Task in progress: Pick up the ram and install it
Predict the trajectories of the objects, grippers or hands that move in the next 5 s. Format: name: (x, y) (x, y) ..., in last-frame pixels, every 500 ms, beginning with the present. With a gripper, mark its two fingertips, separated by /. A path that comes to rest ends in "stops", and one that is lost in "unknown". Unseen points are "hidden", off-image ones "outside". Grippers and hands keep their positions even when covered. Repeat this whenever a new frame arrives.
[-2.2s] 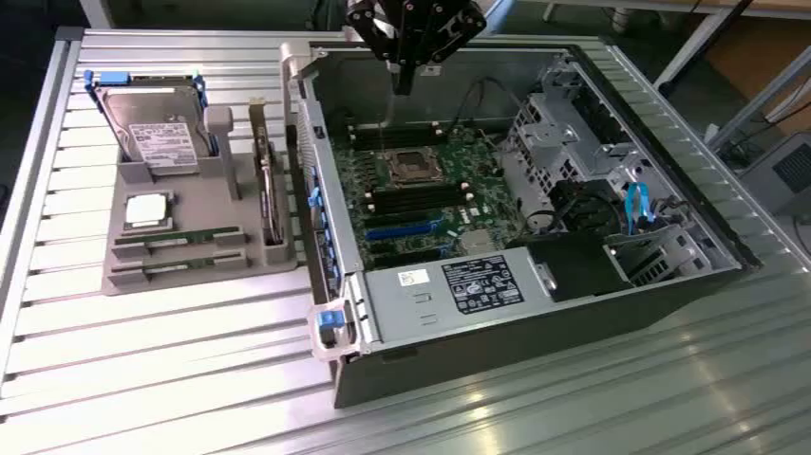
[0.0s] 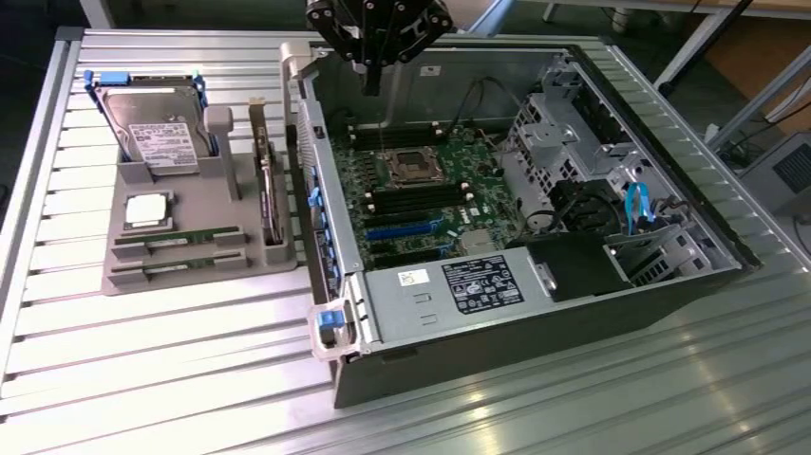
black robot gripper: (367, 95)/(375, 95) (363, 95)/(371, 95) (359, 95)/(366, 95) (355, 96)/(362, 96) (351, 96)/(358, 96) (346, 96)/(354, 96) (341, 96)/(349, 96) (337, 96)/(344, 96) (329, 97)/(337, 97) (321, 97)/(328, 97) (312, 97)/(320, 97)

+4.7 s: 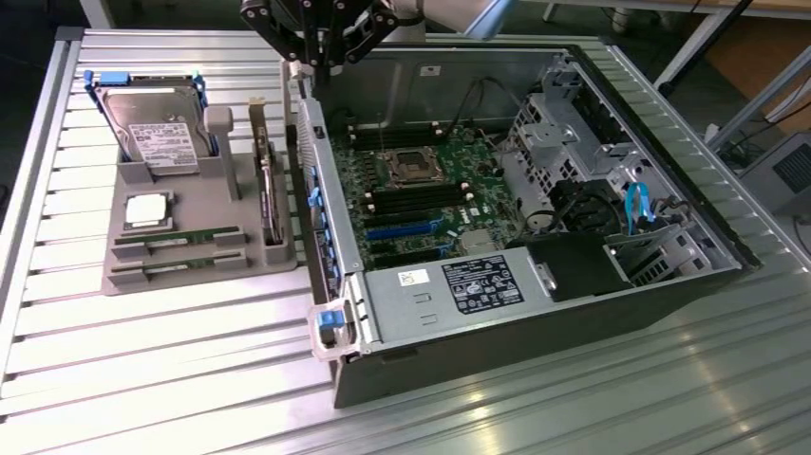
black robot gripper: (317, 97)/(324, 97) (310, 97)/(317, 97) (302, 97)/(310, 97) (295, 97)/(303, 97) (287, 98)/(295, 98) (279, 99)/(286, 99) (269, 99)/(276, 99) (259, 99)/(266, 99) (249, 100)/(256, 100) (239, 100)/(247, 100) (226, 100)/(234, 100)

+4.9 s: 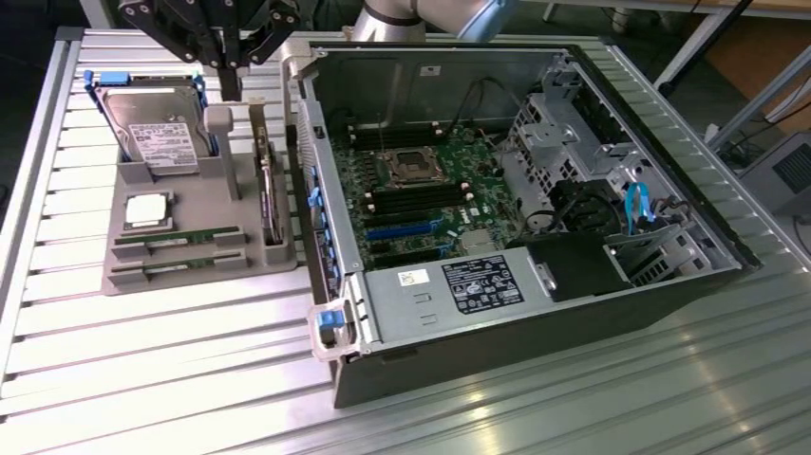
black robot gripper: (228, 100)/(236, 100) (219, 101)/(227, 101) (210, 101)/(218, 101) (202, 101)/(210, 101) (193, 101)/(202, 101) (185, 101)/(194, 101) (184, 104)/(193, 104) (184, 107)/(193, 107) (184, 116)/(193, 116) (184, 125)/(193, 125) (184, 127)/(193, 127)

